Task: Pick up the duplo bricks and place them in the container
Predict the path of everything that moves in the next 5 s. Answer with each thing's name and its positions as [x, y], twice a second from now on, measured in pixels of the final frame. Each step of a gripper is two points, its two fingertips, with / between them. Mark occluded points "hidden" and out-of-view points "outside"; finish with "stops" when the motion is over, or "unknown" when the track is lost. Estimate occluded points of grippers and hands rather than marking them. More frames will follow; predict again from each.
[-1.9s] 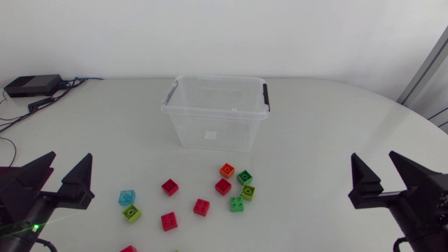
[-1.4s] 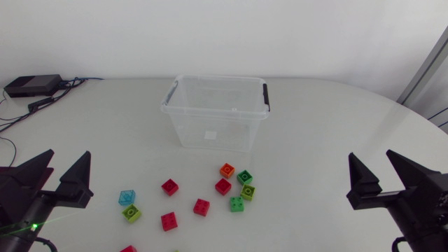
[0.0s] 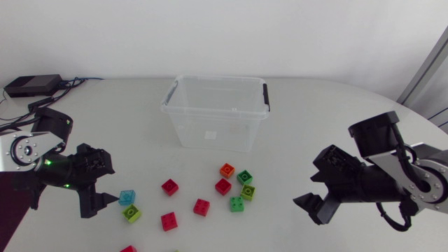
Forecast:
translucent blue brick: [127, 197] [128, 201] [134, 183] [142, 150] [165, 108] [193, 92] [210, 117] [217, 127] stops
lime green brick: [247, 193] [247, 193] [247, 193] [247, 193] [247, 193] [249, 183] [259, 134] [253, 95] [243, 108] [240, 125] [240, 125]
lime green brick: [132, 213] [132, 215] [133, 216] [133, 216] [134, 216] [134, 216] [134, 216] [134, 216] [134, 216] [134, 216] [139, 197]
robot's left gripper: [116, 175]/[119, 203] [129, 200]/[125, 220] [132, 195]/[130, 207] [136, 153]/[137, 165] [165, 105]/[169, 116] [190, 83]/[197, 91] [172, 76]/[190, 93] [137, 144]/[147, 175] [134, 186]/[128, 222] [141, 199]/[131, 232] [139, 215]/[135, 229]
robot's right gripper: [292, 205]/[311, 182] [285, 217]/[299, 188] [265, 223]/[275, 195] [249, 206]/[259, 183] [246, 203]/[249, 193] [248, 200]/[252, 190] [259, 159]/[264, 150] [249, 102]/[255, 95] [236, 89]/[250, 78] [248, 125]/[268, 104] [245, 178]/[262, 158]

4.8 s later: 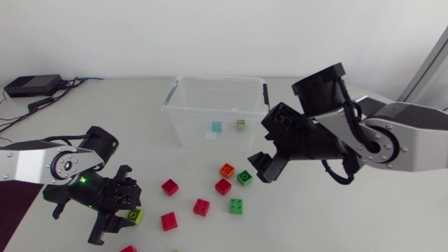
lime green brick: [134, 216] [147, 170] [161, 124] [181, 90] [198, 107] [201, 122] stops
green brick: [244, 178] hidden hidden hidden [255, 116] [248, 86] [240, 103] [239, 120] stops
red brick: [129, 251] [129, 251] [129, 251] [129, 251] [129, 251] [129, 251] [129, 251] [129, 251] [131, 251] [136, 251] [142, 249]
robot's left gripper: [141, 209]/[134, 229] [141, 192]/[139, 205] [158, 131]/[162, 144] [184, 84]/[191, 93] [178, 75]/[197, 92] [137, 120]/[153, 149] [126, 196]/[130, 235] [120, 228]/outside [121, 248]/outside [142, 232]/[143, 246] [140, 223]/outside
robot's right gripper: [248, 165]/[266, 142] [242, 190]/[258, 171] [238, 187]/[252, 174] [244, 178]/[251, 172] [253, 133]/[262, 126] [242, 94]/[250, 89] [235, 96]/[252, 86] [236, 122]/[256, 103] [235, 171]/[248, 145] [233, 214]/[236, 180] [239, 222]/[240, 188]

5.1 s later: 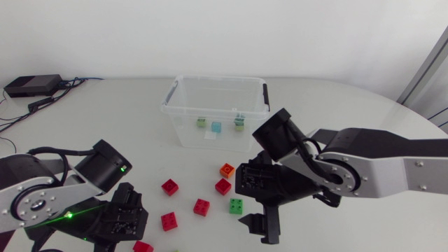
translucent blue brick: [217, 127] [217, 127] [217, 127] [217, 127] [217, 127] [217, 127] [217, 127] [217, 127] [218, 128] [220, 133] [224, 140]
lime green brick: [239, 126] [239, 126] [239, 126] [239, 126] [239, 126] [239, 126] [239, 126] [239, 126] [240, 126] [244, 130] [247, 140]
lime green brick: [201, 122] [201, 122] [201, 122] [201, 122] [201, 122] [201, 122] [201, 122] [201, 122] [201, 121] [203, 123] [205, 133]
green brick: [236, 206] [236, 206] [236, 206] [237, 204] [242, 187] [244, 136] [242, 101] [236, 117] [229, 127] [232, 130] [236, 138]
red brick: [143, 249] [142, 230] [142, 211] [164, 139] [192, 109] [207, 125] [208, 125] [208, 125] [208, 126] [210, 131] [214, 138]
red brick: [170, 187] [170, 187] [170, 187] [170, 187] [170, 187] [170, 187] [170, 187] [170, 187] hidden [170, 164] [172, 131]
robot's left gripper: [144, 226]/outside [146, 248]/outside [144, 213]/[142, 224] [166, 144]/[168, 153] [191, 89]/[196, 96] [169, 87]/[185, 103] [150, 152]/[160, 178] [162, 175]/[173, 198] [167, 186]/[173, 196] [163, 176]/[168, 183] [165, 174]/[170, 182]
robot's right gripper: [240, 225]/[241, 191] [238, 231]/[238, 196] [239, 223]/[241, 194] [235, 218]/[236, 202] [242, 204]/[243, 192] [242, 143]/[246, 133] [236, 92]/[242, 85] [238, 87]/[255, 73] [232, 134]/[252, 117] [231, 149]/[248, 133] [231, 104]/[257, 82]

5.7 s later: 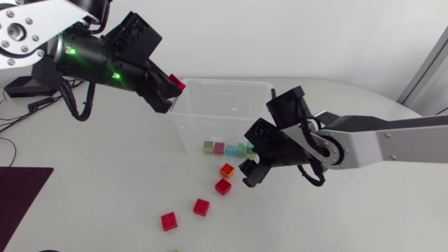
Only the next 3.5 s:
lime green brick: [252, 153] [248, 151] [244, 150] [242, 148] hidden hidden hidden hidden
red brick: [176, 84] [184, 100] [192, 117] [197, 127] stops
robot's left gripper: [173, 89]/[180, 97] [190, 89]/[204, 102] [158, 81]/[178, 105] [148, 139]/[160, 171] [143, 164]/[151, 199] [144, 167]/[151, 202] [152, 196]/[152, 235] [165, 211]/[167, 245]
robot's right gripper: [239, 171]/[253, 153] [232, 157]/[246, 141] [231, 162]/[246, 143] [229, 187]/[243, 168] [224, 184]/[237, 165] [226, 214]/[231, 188] [220, 211]/[224, 188] [229, 202]/[231, 192]

